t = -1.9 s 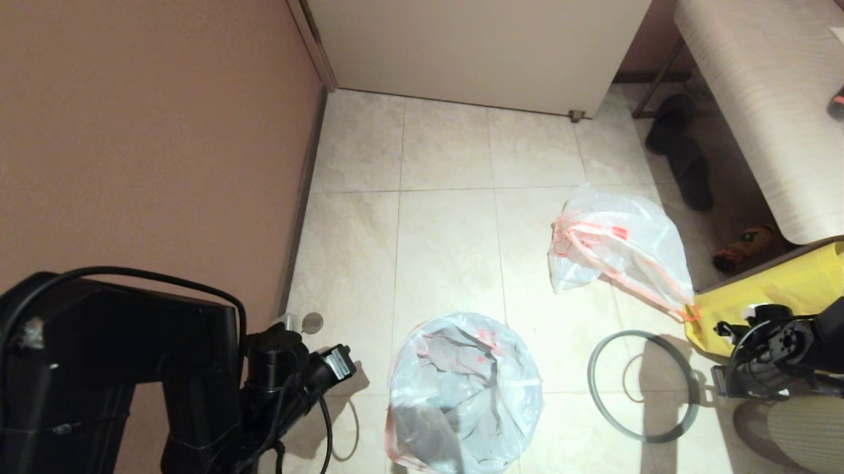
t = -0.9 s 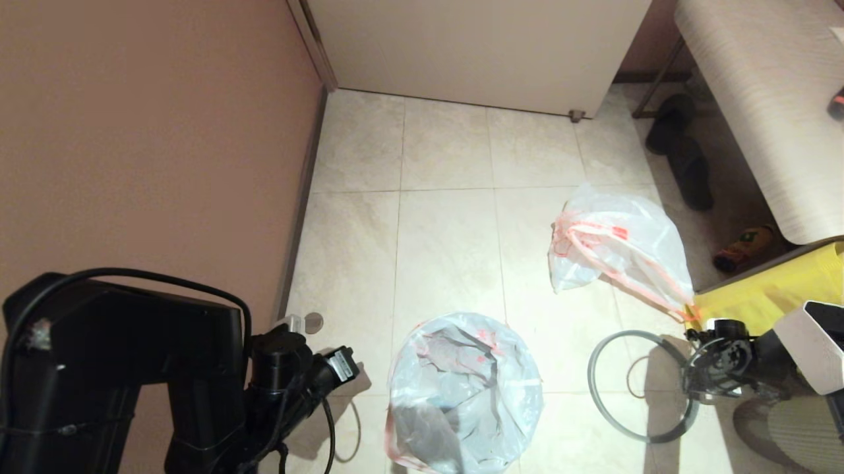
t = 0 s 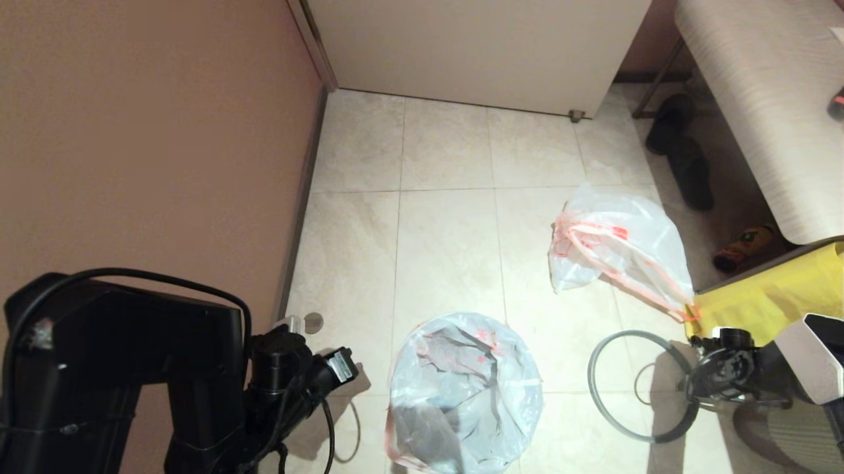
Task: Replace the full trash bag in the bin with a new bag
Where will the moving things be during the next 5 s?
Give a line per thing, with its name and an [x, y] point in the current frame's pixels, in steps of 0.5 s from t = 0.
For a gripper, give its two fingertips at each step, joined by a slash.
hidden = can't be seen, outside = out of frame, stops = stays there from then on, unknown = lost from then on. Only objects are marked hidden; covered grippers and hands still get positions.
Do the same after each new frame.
gray plastic bin ring: [644, 386] [646, 399] [643, 398] [644, 320] [608, 248] [500, 302] [466, 373] [461, 382] [468, 389] [473, 395] [467, 396]
robot's right gripper: [683, 387]/[718, 392] [697, 411]/[700, 412] [701, 418]/[705, 418] [713, 339]/[717, 340] [685, 260]/[690, 261] [576, 300]/[581, 300] [534, 360]/[538, 359] [531, 365]/[535, 365] [538, 365]/[542, 364] [545, 373]/[549, 372] [536, 372]/[540, 371]

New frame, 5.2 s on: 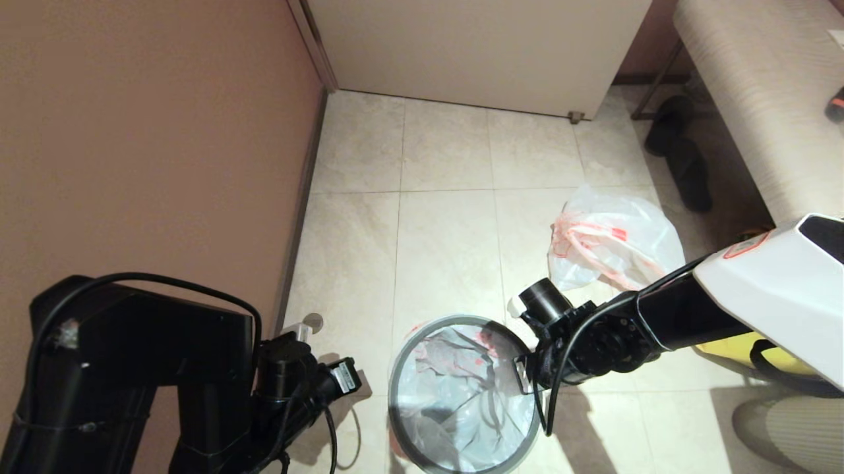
gray plastic bin ring: [464, 396] [459, 394] [452, 389] [456, 384] [467, 377] [467, 375] [462, 379] [459, 386] [473, 383] [473, 388] [470, 392]
robot's right gripper: [534, 373]/[538, 372] [526, 368]/[530, 367] [523, 359]/[527, 358] [527, 354]/[531, 353] [536, 351]/[540, 350] [539, 351]/[543, 350] [530, 355]/[534, 354] [529, 357]/[533, 356] [546, 352]/[551, 351] [542, 359]/[546, 357] [534, 360]/[538, 359]

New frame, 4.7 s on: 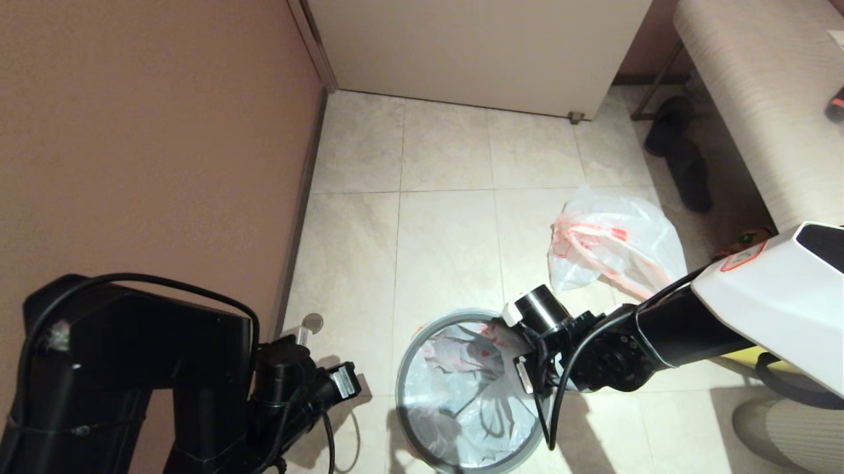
robot's left gripper: [348, 369]/[349, 368] [348, 369]/[349, 368] [348, 369]/[348, 368] [352, 369]/[353, 369] [367, 380]/[368, 380] [363, 388]/[363, 388] [368, 404]/[368, 404] [372, 420]/[373, 420] [369, 420]/[370, 420] [388, 388]/[388, 388] [410, 380]/[410, 380]
robot's right gripper: [540, 361]/[544, 359] [523, 356]/[540, 350] [516, 357]/[556, 343] [531, 359]/[562, 350] [549, 374]/[551, 374] [552, 372]/[553, 373] [540, 386]/[541, 386] [544, 425]/[544, 425] [536, 430]/[537, 429] [539, 441]/[539, 441] [540, 445]/[540, 444]

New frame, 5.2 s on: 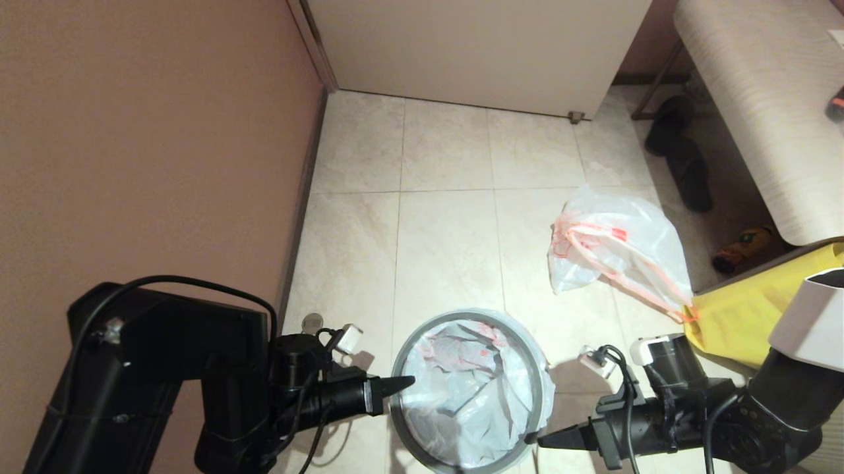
robot's left gripper: [410, 381]/[411, 381] [413, 380]/[414, 380] [414, 371]/[414, 371] [386, 352]/[386, 352] [374, 350]/[374, 350] [377, 357]/[377, 357] stops
robot's right gripper: [539, 445]/[540, 444] [536, 444]/[537, 443] [536, 439]/[536, 438] [551, 424]/[552, 424] [555, 383]/[556, 382] [563, 343]/[582, 330] [538, 341]/[575, 316] [518, 350]/[562, 317] [516, 367]/[548, 340] [529, 351]/[530, 350] [526, 342]/[528, 340]

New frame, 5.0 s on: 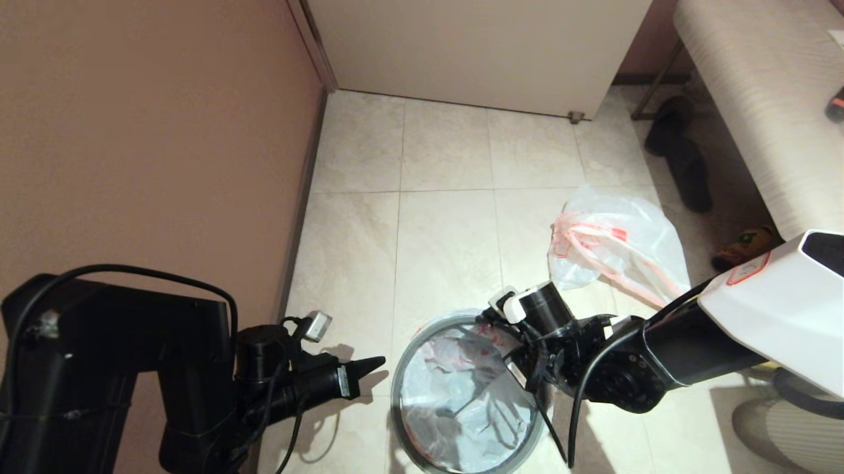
gray plastic bin ring: [468, 399] [464, 385] [469, 386] [477, 386] [481, 392] [483, 400] [487, 404] [484, 404] [480, 404] [468, 408] [455, 401]
trash bin with white liner: [472, 394] [473, 390] [478, 391] [483, 394] [486, 398] [488, 401] [491, 403] [490, 403] [487, 405] [479, 409] [468, 408]
robot's right gripper: [526, 342]/[528, 340] [524, 332]/[525, 330] [526, 332]/[528, 331] [543, 344]/[545, 343] [535, 350]/[537, 348] [536, 349]/[538, 347] [552, 353]/[553, 351] [548, 356]/[550, 355] [542, 362]/[544, 361] [530, 362]/[532, 361] [513, 344]/[515, 343]

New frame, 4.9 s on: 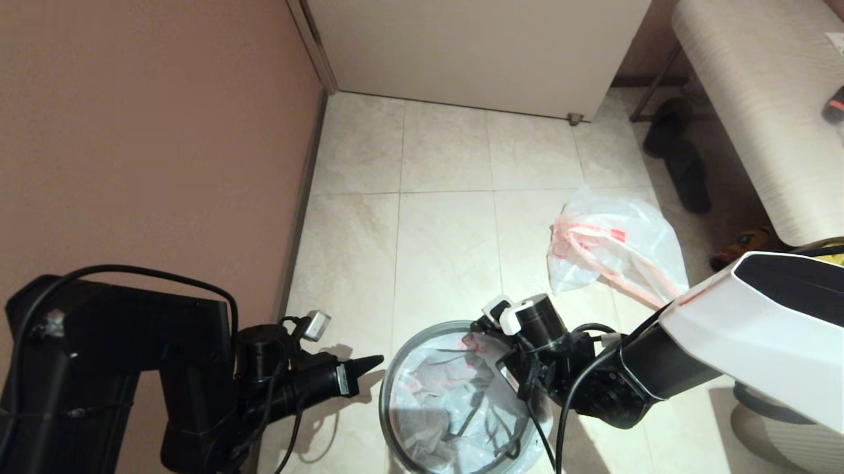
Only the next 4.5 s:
gray plastic bin ring: [455, 403] [456, 392] [456, 384] [457, 392] [464, 405] [465, 412] [461, 416] stops
robot's left gripper: [379, 360]/[380, 360] [376, 354]/[376, 354] [375, 353]/[376, 353] [375, 353]/[376, 353] [376, 353]/[376, 353] [376, 353]/[377, 353] [381, 362]/[381, 362] [377, 384]/[377, 384] [381, 388]/[381, 388] [393, 401]/[394, 401]
robot's right gripper: [515, 347]/[517, 346] [505, 325]/[506, 324] [519, 332]/[521, 330] [516, 340]/[518, 339] [525, 354]/[527, 353] [526, 359]/[528, 357] [521, 362]/[523, 361] stops

